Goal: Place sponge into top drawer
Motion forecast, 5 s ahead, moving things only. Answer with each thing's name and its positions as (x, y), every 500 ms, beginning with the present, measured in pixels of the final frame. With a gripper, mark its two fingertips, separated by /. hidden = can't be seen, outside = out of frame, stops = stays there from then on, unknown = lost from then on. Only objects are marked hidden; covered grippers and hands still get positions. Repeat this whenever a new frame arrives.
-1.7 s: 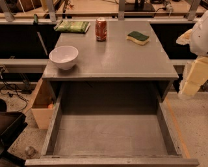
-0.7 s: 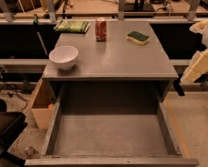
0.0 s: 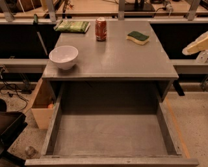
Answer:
green and yellow sponge: (138, 38) (138, 38) (138, 38) (138, 38) (138, 38) (138, 38) (138, 38) (138, 38) (136, 38) (134, 37) (133, 37)
robot gripper with cream fingers: (184, 52)/(199, 40) (181, 44)/(194, 35) (172, 41)/(184, 34) (161, 42)/(171, 35) (149, 42)/(159, 36) (143, 44)/(153, 35) (138, 45)/(148, 35) (133, 45)/(143, 35) (133, 44)/(141, 36) stops

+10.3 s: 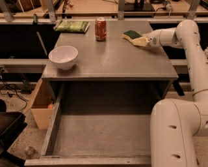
robot gripper with cream fingers: (133, 42)/(139, 36) (133, 43)/(139, 36) (131, 43)/(139, 36) (128, 47)/(141, 35) (128, 46)/(138, 35) (128, 44)/(136, 36) (129, 42)/(136, 36) stops

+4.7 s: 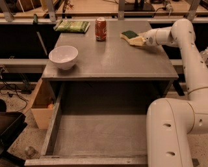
green and yellow sponge: (131, 37) (131, 37) (132, 34) (134, 29) (136, 23) (141, 18) (149, 16) (157, 14) (165, 19) (170, 25) (169, 27)
robot gripper with cream fingers: (129, 42)/(136, 36) (129, 42)/(136, 36) (131, 39)/(137, 32) (133, 34)/(139, 27) (135, 30)/(141, 22) (140, 24)/(146, 17) (147, 22)/(153, 15) (155, 20)/(161, 13) (162, 24)/(168, 17) (166, 30)/(173, 23) (165, 32)/(172, 25)

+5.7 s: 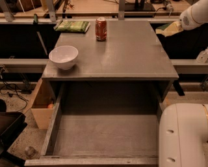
green and yellow sponge: (167, 29) (170, 23) (178, 15) (190, 6) hidden (202, 0) hidden hidden hidden hidden hidden
robot gripper with cream fingers: (163, 34)/(170, 27) (167, 28)/(173, 21) (175, 19)/(180, 12) (188, 10)/(193, 4) outside (197, 5)/(203, 0) outside outside outside outside outside

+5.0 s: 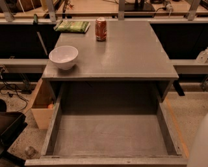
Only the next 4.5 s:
green and yellow sponge: hidden hidden hidden (207, 74) (207, 75) (207, 76) (207, 88) (193, 109) (172, 118) (156, 119)
robot gripper with cream fingers: outside outside outside outside outside outside outside (197, 126)/(192, 109) (181, 127)/(175, 110) (164, 128)/(157, 110)

